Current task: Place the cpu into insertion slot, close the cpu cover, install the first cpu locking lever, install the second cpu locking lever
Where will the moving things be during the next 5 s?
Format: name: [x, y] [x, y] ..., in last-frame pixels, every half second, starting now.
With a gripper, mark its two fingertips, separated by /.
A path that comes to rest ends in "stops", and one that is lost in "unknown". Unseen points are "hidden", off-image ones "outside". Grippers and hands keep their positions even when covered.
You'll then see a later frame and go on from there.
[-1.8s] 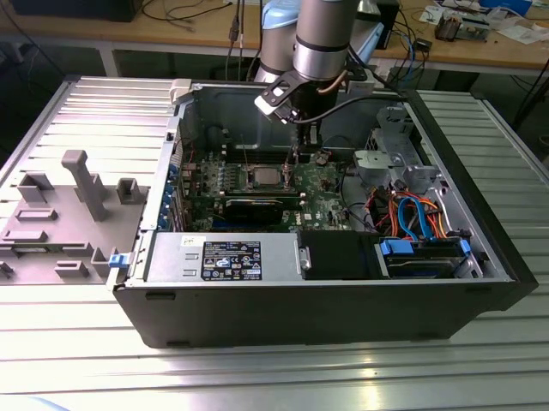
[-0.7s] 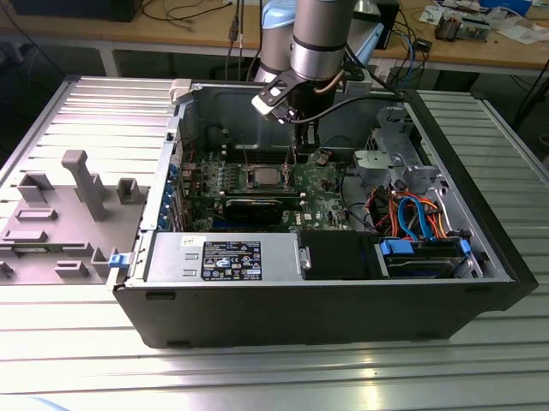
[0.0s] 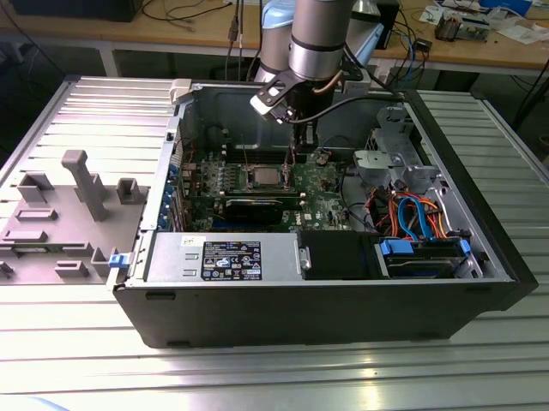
metal CPU socket cover: [289, 164] [288, 164] [287, 164] [273, 172] [268, 176] stops
gripper: [299, 161]/[299, 161] [297, 161]/[297, 161] [296, 161]/[296, 161] [295, 161]/[295, 161] [295, 161]/[295, 161] [294, 161]/[294, 161] [294, 161]/[294, 161] [293, 161]/[293, 161] [289, 162]/[289, 162] [283, 164]/[283, 164] [280, 165]/[280, 164]

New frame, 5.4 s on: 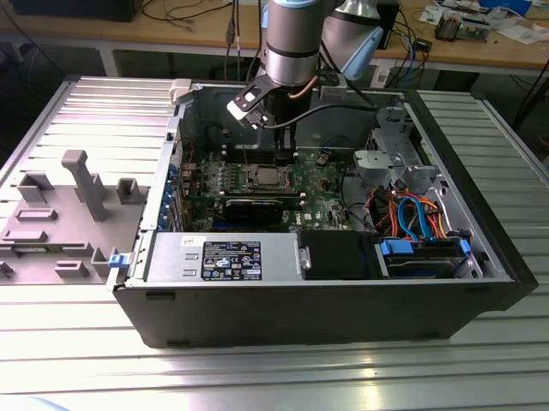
gripper: [280, 165]/[280, 165] [280, 165]/[280, 165] [280, 165]/[280, 165] [277, 165]/[277, 164] [276, 165]/[276, 165] [274, 165]/[274, 165] [269, 166]/[269, 165] [265, 168]/[265, 168] [258, 171]/[258, 171] [255, 173]/[255, 172] [254, 175]/[254, 175]

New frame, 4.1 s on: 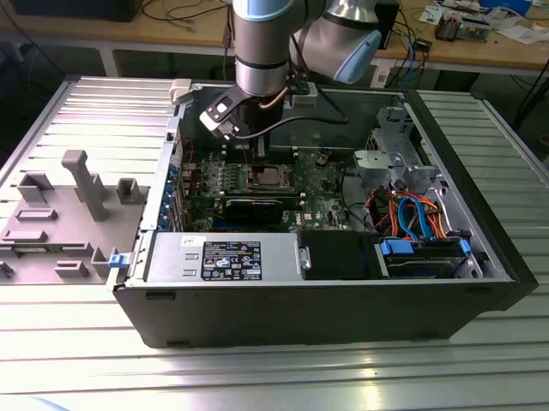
gripper: [257, 171]/[257, 171] [255, 173]/[255, 173] [254, 175]/[254, 175] [254, 175]/[254, 175] [254, 172]/[254, 172] [261, 172]/[261, 172] [267, 173]/[267, 172] stops

